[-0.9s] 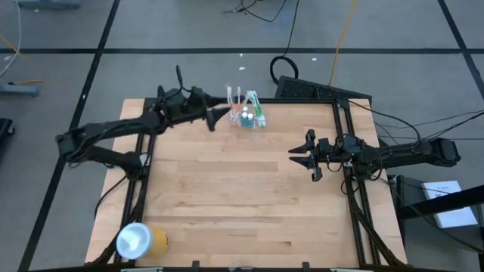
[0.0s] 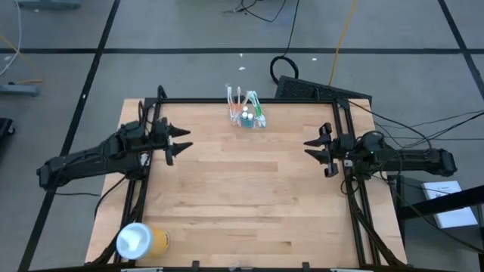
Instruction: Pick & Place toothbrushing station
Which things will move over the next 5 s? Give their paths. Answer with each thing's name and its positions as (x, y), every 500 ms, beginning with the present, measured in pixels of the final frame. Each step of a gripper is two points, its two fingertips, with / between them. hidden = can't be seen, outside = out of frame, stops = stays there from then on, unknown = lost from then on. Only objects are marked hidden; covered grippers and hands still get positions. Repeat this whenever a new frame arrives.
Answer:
robot's left gripper: (192, 132)/(193, 143) (187, 136)/(189, 147) (189, 140)/(191, 151) stops
robot's right gripper: (305, 149)/(305, 144) (309, 151)/(308, 146) (308, 162)/(307, 156) (306, 164)/(304, 159) (304, 167)/(303, 162) stops

